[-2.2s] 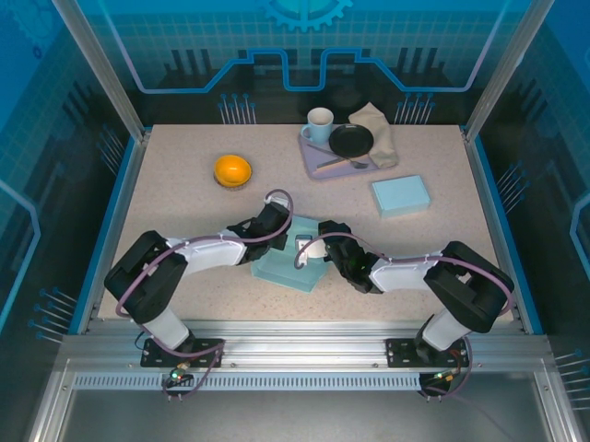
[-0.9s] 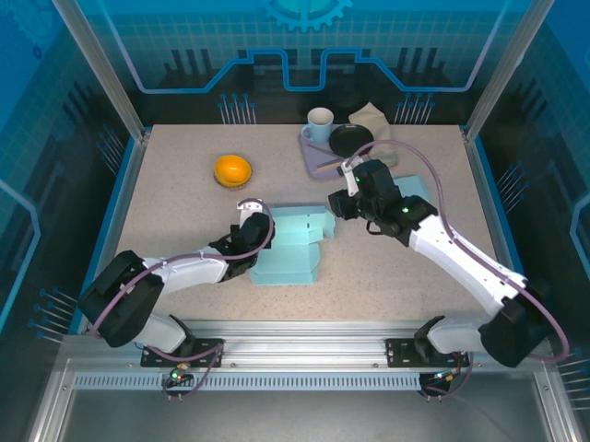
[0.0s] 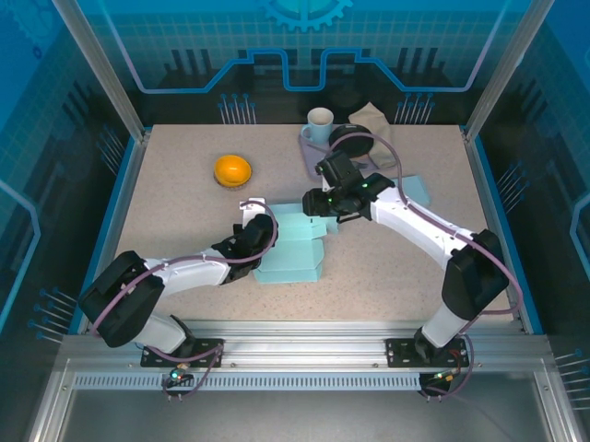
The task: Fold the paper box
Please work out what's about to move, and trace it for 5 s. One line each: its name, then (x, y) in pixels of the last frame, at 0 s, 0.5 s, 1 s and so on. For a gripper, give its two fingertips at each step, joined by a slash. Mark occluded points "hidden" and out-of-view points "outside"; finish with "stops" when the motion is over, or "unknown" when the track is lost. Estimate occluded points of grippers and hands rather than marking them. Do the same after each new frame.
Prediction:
light blue paper box with flaps: (291, 242) (291, 246) (290, 249) (289, 250) (289, 250) (289, 249) (291, 250) (291, 250) (291, 250) (285, 253) (288, 248)
robot's left gripper: (256, 218)/(260, 218) (252, 221)/(256, 221) (255, 225)/(259, 225) (255, 226)/(259, 226) (255, 226)/(259, 226) (253, 228)/(257, 228) stops
robot's right gripper: (308, 207)/(323, 206) (303, 217)/(317, 218) (311, 218)/(325, 221) (318, 220)/(332, 224) (315, 217)/(328, 219) (316, 217)/(327, 217) (322, 216)/(329, 215) (323, 217)/(330, 216) (321, 221)/(331, 218) (308, 232)/(313, 233) (299, 221)/(301, 222)

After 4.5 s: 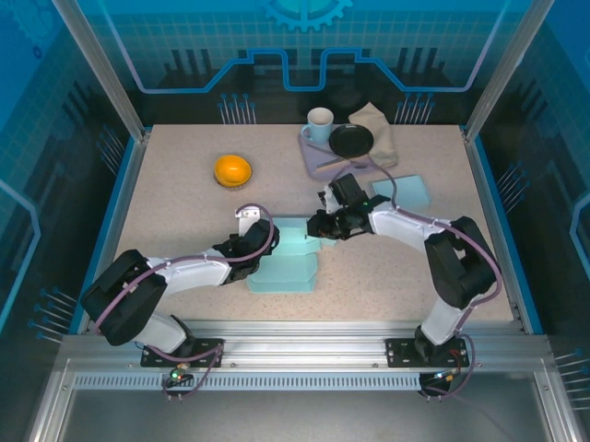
light blue paper box with flaps: (284, 253) (288, 248) (292, 242) (294, 240) (297, 238) (298, 239) (296, 243) stops
robot's left gripper: (253, 231)/(256, 231) (253, 230)/(256, 230) (255, 228)/(259, 227) (256, 227)/(260, 226) (261, 225)/(264, 224) (264, 226)/(268, 225) (262, 230)/(265, 230) (261, 228)/(265, 227) (261, 217)/(264, 217) stops
robot's right gripper: (308, 233)/(313, 234) (299, 221)/(300, 221) (304, 225)/(306, 227) (331, 232)/(334, 232) (335, 223)/(338, 223) (320, 220)/(322, 220) (313, 229)/(315, 229) (328, 208)/(335, 204) (359, 217)/(364, 202) (344, 229)/(346, 215) (336, 228)/(339, 216)

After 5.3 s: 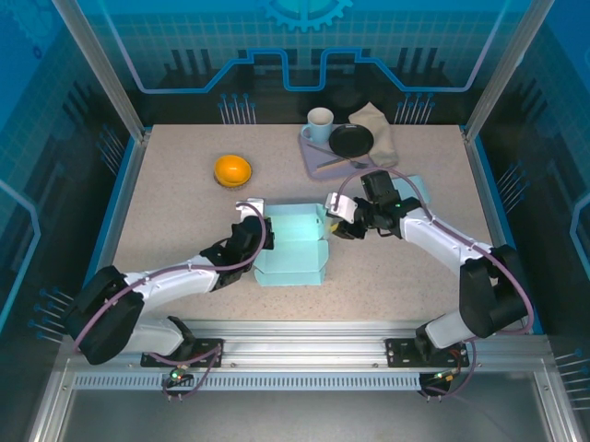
robot's right gripper: (333, 228)/(336, 217) (322, 230)/(325, 218) (314, 226)/(319, 215) (309, 225)/(316, 215) (315, 215)/(322, 209) (309, 221)/(315, 215) (314, 225)/(320, 217) (344, 212)/(354, 197) (337, 233)/(343, 217) (321, 232)/(326, 217) (314, 230)/(320, 218)

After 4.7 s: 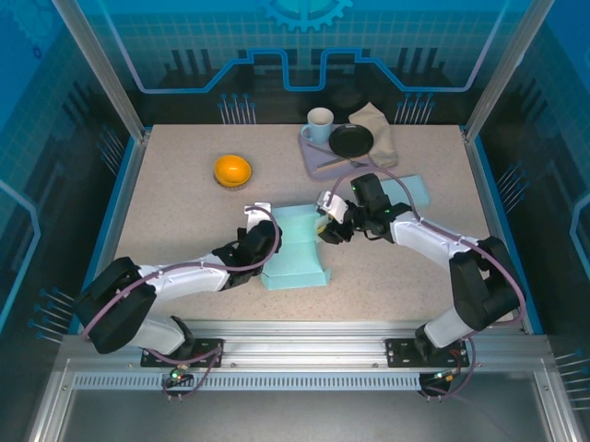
light blue paper box with flaps: (292, 247) (293, 243) (294, 240) (290, 247) (290, 245) (294, 240) (298, 236) (306, 233) (305, 234) (301, 237) (297, 240)
robot's left gripper: (263, 223)/(266, 223) (258, 224)/(261, 225) (259, 224)/(262, 224) (253, 230)/(256, 230) (253, 228)/(256, 228) (254, 226)/(258, 226) (257, 225)/(261, 225) (263, 224)/(266, 223) (269, 222)/(273, 221) (272, 220)/(276, 219) (260, 225)/(263, 225)
robot's right gripper: (318, 231)/(324, 218) (310, 229)/(317, 219) (306, 219)/(314, 212) (302, 236)/(310, 224) (301, 232)/(309, 220) (300, 219)/(308, 211) (303, 211)/(311, 205) (316, 208)/(325, 204) (326, 205)/(336, 203) (328, 204)/(340, 200) (316, 220)/(330, 215)

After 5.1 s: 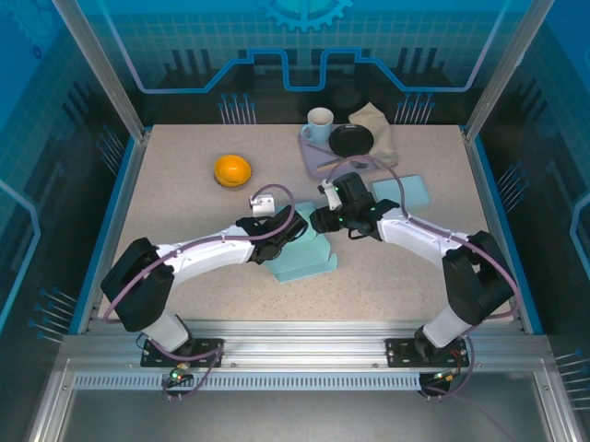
robot's left gripper: (257, 226)/(261, 226) (257, 228)/(261, 228) (259, 231)/(263, 231) (267, 230)/(271, 229) (261, 231)/(264, 230) (257, 230)/(261, 229) (259, 231)/(262, 230) (259, 231)/(262, 231) (269, 228)/(273, 228) (268, 230)/(272, 230) (262, 229)/(266, 229)
robot's right gripper: (315, 219)/(329, 214) (312, 218)/(327, 212) (310, 217)/(324, 213) (325, 215)/(336, 213) (315, 222)/(330, 219) (309, 231)/(323, 227) (308, 223)/(322, 218) (307, 222)/(320, 215) (326, 219)/(340, 215) (323, 226)/(338, 222) (325, 215)/(342, 211)

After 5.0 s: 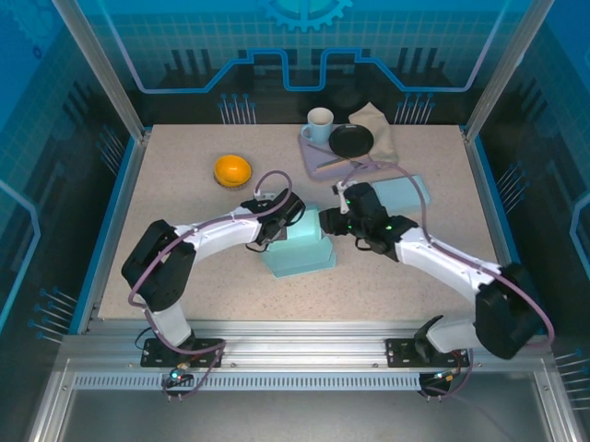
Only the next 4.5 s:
light blue paper box with flaps: (295, 240) (297, 240) (296, 237) (298, 238) (298, 236) (301, 235) (301, 233) (305, 222) (279, 227) (277, 243)
robot's left gripper: (262, 229)/(266, 229) (274, 221)/(280, 223) (261, 225)/(278, 229) (236, 251)/(253, 250) (237, 256)/(255, 252) (245, 256)/(263, 244) (269, 262)/(282, 251) (279, 229)/(280, 229) (256, 213)/(257, 213) (271, 224)/(273, 227)
robot's right gripper: (324, 215)/(341, 211) (354, 219)/(372, 215) (344, 224)/(361, 219) (319, 215)/(335, 209) (320, 220)/(335, 215) (326, 216)/(341, 214) (326, 216)/(341, 215) (334, 214)/(349, 215) (354, 202)/(371, 202) (362, 207)/(378, 206)

